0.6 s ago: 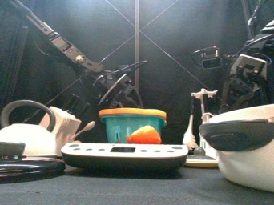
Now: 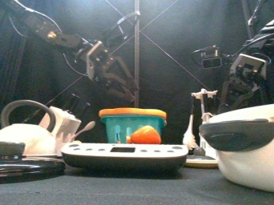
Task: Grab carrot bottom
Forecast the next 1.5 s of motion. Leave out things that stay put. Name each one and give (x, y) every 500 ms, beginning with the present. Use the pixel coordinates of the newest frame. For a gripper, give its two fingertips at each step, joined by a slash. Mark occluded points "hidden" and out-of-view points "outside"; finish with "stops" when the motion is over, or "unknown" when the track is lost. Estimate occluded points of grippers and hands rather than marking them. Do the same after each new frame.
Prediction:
left gripper: (138, 90)/(133, 101) (132, 97)/(131, 112) (144, 122)/(139, 133) (149, 135)/(140, 142)

